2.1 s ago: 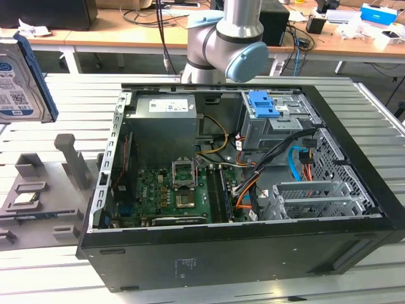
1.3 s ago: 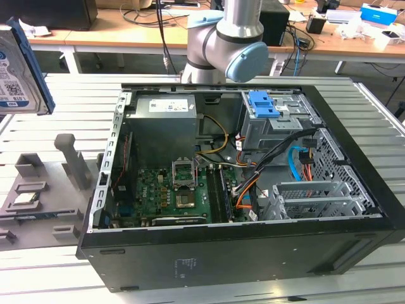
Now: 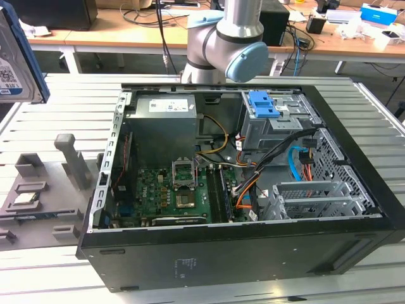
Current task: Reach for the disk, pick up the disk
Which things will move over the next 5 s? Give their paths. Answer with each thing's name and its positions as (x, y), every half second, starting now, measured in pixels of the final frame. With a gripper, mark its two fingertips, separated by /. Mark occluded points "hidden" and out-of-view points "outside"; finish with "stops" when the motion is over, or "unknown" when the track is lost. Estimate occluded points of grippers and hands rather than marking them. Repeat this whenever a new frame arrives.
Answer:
hard disk in blue caddy: (0, 56) (0, 52) (0, 39) (0, 25) (0, 25) (4, 25) (14, 25) (26, 25) (40, 26) (54, 26) (69, 27)

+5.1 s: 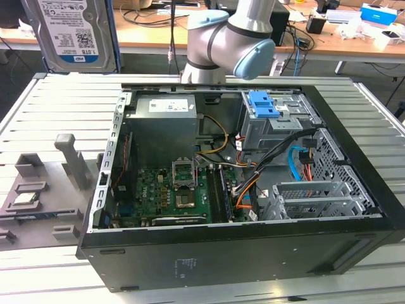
hard disk in blue caddy: (72, 27) (83, 27) (94, 27) (107, 27) (117, 27) (127, 27) (137, 27) (143, 28) (148, 29) (153, 30) (159, 31)

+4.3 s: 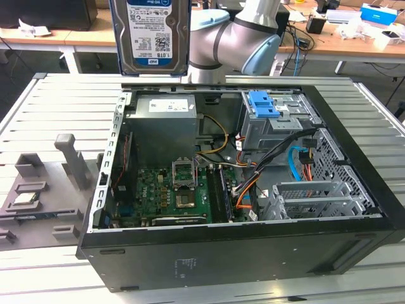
hard disk in blue caddy: (151, 30) (156, 31) (162, 32) (167, 33) (172, 34) (178, 35) (183, 37) (188, 39) (189, 42) (192, 45) (195, 47)
black robot gripper: outside outside outside (147, 4)/(150, 0) (153, 5)/(155, 1) (159, 7)/(161, 2) (165, 9)/(166, 3) (170, 11)/(171, 5) (171, 15)/(173, 9) (175, 19)/(176, 12) (179, 23)/(179, 16)

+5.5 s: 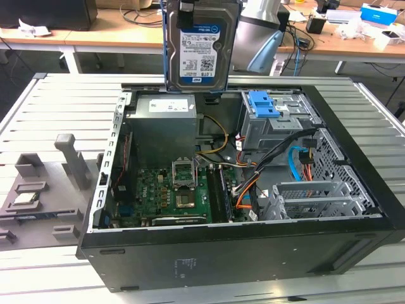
hard disk in blue caddy: (200, 50) (205, 53) (209, 56) (212, 60) (215, 63) (217, 66) (218, 68) (218, 70) (219, 73) (220, 75) (220, 77)
black robot gripper: (185, 27)/(185, 20) (191, 33)/(191, 26) (196, 39)/(195, 31) (199, 44)/(198, 36) (202, 48)/(201, 40) (204, 51)/(203, 43) (205, 53)/(203, 45) (205, 56)/(204, 48) (206, 58)/(204, 50) (206, 60)/(205, 52) (206, 62)/(205, 54)

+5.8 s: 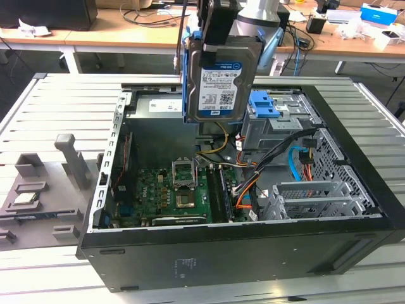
hard disk in blue caddy: (221, 80) (222, 83) (222, 86) (223, 88) (224, 91) (225, 95) (226, 98) (227, 102) (228, 105) (228, 108) (229, 111)
black robot gripper: (207, 66)/(206, 58) (207, 69)/(206, 60) (208, 72)/(207, 63) (209, 74)/(207, 66) (209, 77)/(208, 69) (210, 81)/(209, 72) (211, 85)/(210, 75) (212, 88)/(210, 79) (212, 92)/(211, 82) (213, 94)/(211, 85) (214, 98)/(212, 88)

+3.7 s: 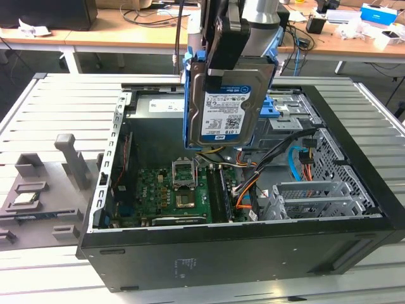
hard disk in blue caddy: (227, 103) (228, 106) (228, 109) (229, 112) (230, 114) (231, 117) (232, 120) (233, 123) (234, 127) (235, 130) (237, 136)
black robot gripper: (212, 90)/(211, 80) (213, 93)/(211, 83) (213, 96)/(211, 86) (214, 99)/(212, 89) (214, 102)/(212, 92) (215, 105)/(213, 95) (215, 108)/(213, 98) (216, 112)/(214, 102) (217, 115)/(215, 105) (218, 120)/(216, 109) (219, 126)/(217, 115)

